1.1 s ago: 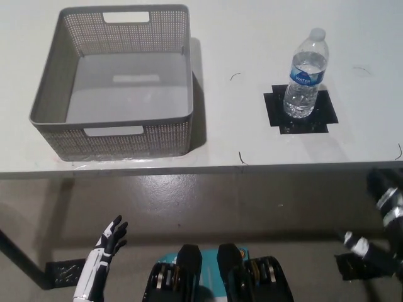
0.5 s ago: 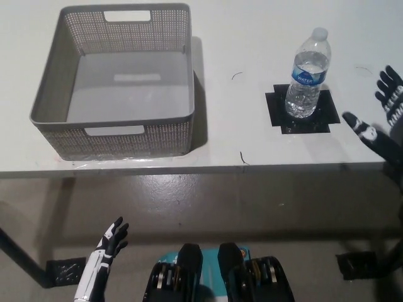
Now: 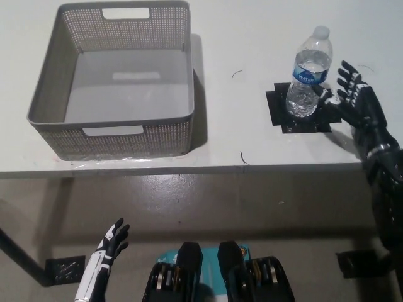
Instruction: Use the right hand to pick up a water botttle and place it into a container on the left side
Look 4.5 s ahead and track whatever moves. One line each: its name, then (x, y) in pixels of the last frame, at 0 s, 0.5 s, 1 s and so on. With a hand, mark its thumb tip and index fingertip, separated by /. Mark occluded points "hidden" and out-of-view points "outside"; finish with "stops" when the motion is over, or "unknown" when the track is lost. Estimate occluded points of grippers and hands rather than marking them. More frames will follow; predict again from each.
clear water bottle with blue label: (308, 75) (308, 75) (306, 67) (300, 55) (191, 7) (126, 35) (163, 75) (167, 79) stops
left robot hand: (128, 244)/(123, 219) (130, 244)/(125, 219) (133, 244)/(128, 219) (133, 244)/(128, 219) (135, 244)/(130, 219) (140, 242)/(136, 217) (141, 237)/(137, 212) (143, 236)/(139, 211) (142, 238)/(139, 213) (142, 241)/(139, 216)
right robot hand: (314, 87)/(343, 62) (292, 65)/(322, 45) (295, 42)/(305, 36) (297, 23)/(307, 14) outside (108, 10)/(127, 1) (134, 47)/(160, 8) (148, 48)/(185, 7) (204, 91)/(249, 48) (265, 182)/(303, 121)

